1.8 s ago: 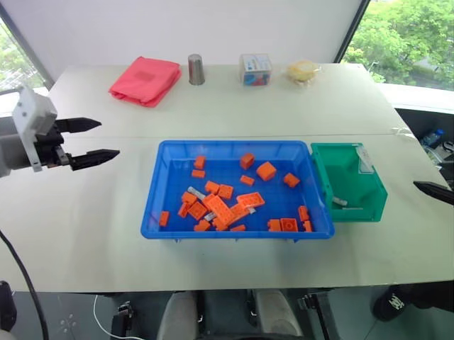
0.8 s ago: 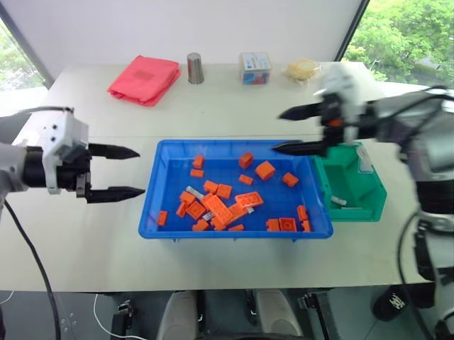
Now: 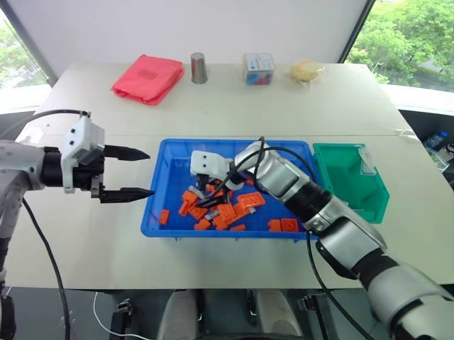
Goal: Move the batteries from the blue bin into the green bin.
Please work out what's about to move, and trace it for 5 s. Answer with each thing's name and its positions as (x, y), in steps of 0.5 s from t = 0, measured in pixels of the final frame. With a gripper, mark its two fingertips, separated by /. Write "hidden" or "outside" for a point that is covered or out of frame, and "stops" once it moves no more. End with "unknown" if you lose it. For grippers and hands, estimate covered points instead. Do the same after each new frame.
grey battery: (197, 192) (197, 191) (198, 191) (197, 193) (194, 192) (193, 191) (192, 192) (208, 169) (277, 145) (336, 171) (350, 189)
long orange brick: (225, 209) (228, 206) (232, 206) (244, 212) (249, 216) (247, 216) (246, 216) (248, 216) stops
long orange brick: (251, 200) (252, 200) (254, 199) (259, 197) (259, 196) (258, 195) (257, 195) (259, 196) stops
small orange brick: (211, 201) (213, 201) (218, 200) (217, 182) (220, 181) (222, 188) (220, 189) (222, 189) stops
left gripper: (150, 157)/(155, 192) (151, 157)/(156, 192) (152, 156)/(157, 191) (158, 155)/(163, 189) (166, 154)/(169, 188) (166, 157)/(169, 191) (163, 158)/(166, 193) (167, 157)/(170, 191) (177, 154)/(180, 189) (186, 148)/(188, 184) (186, 148)/(189, 183)
right gripper: (198, 186)/(197, 205) (196, 175)/(190, 199) (199, 183)/(195, 197) (201, 175)/(198, 184) (210, 171)/(204, 182) (208, 176)/(199, 191) (198, 183)/(192, 195) (215, 166)/(211, 174) (283, 145)/(278, 151) (349, 145)/(335, 159) (288, 161)/(282, 186)

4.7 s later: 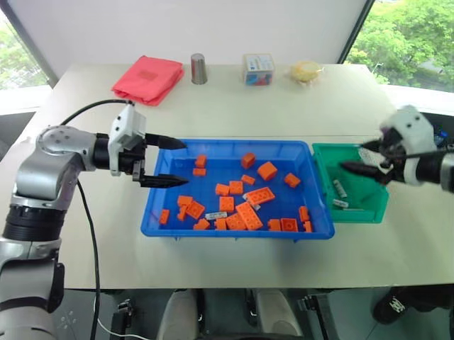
grey battery: (340, 188) (356, 190) hidden (354, 189) (355, 189) (356, 190) (351, 187) hidden hidden hidden hidden
grey battery: (216, 215) (219, 215) (217, 215) (217, 215) hidden hidden hidden (340, 176) stops
grey battery: (252, 202) (255, 203) hidden (256, 202) (260, 200) (265, 198) (261, 198) (264, 198) (262, 198) (261, 198) (258, 198)
long orange brick: (249, 216) (253, 217) (251, 217) (256, 217) (261, 218) stops
long orange brick: (260, 195) (263, 197) (262, 196) (265, 197) (273, 193) (281, 190) (277, 188) (279, 190) (277, 189) (277, 189) (282, 187)
left gripper: (187, 146)/(189, 181) (186, 149)/(188, 184) (182, 153)/(185, 188) (183, 155)/(186, 189) (185, 155)/(187, 190) (187, 156)/(188, 191) (190, 154)/(191, 189) (191, 154)/(192, 189) (189, 155)/(191, 190) (188, 154)/(190, 189) (188, 149)/(191, 185)
right gripper: (358, 145)/(339, 164) (242, 171)/(243, 200) (228, 200)/(219, 217) (227, 205)/(220, 213) (274, 173)/(268, 181) (321, 141)/(315, 148) (344, 142)/(323, 157) (269, 187)/(255, 200) (267, 192)/(252, 204) (266, 187)/(253, 201) (265, 195)/(250, 208)

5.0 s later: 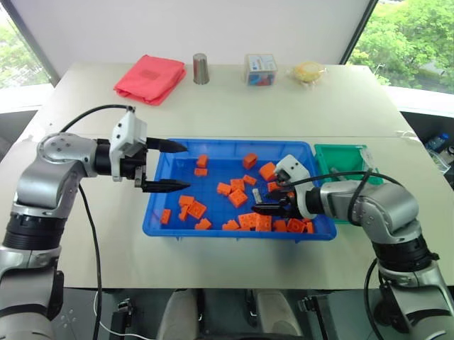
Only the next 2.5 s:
grey battery: (258, 198) (253, 198) (250, 201) (318, 156) (339, 187) (336, 188)
left gripper: (188, 149)/(191, 185) (188, 149)/(191, 185) (188, 152)/(190, 187) (188, 151)/(191, 185) (182, 141)/(186, 174) (166, 132)/(171, 162)
right gripper: (265, 195)/(250, 208) (258, 191)/(245, 205) (249, 196)/(245, 203) (323, 150)/(314, 156) (374, 161)/(356, 174) (401, 161)/(389, 188)

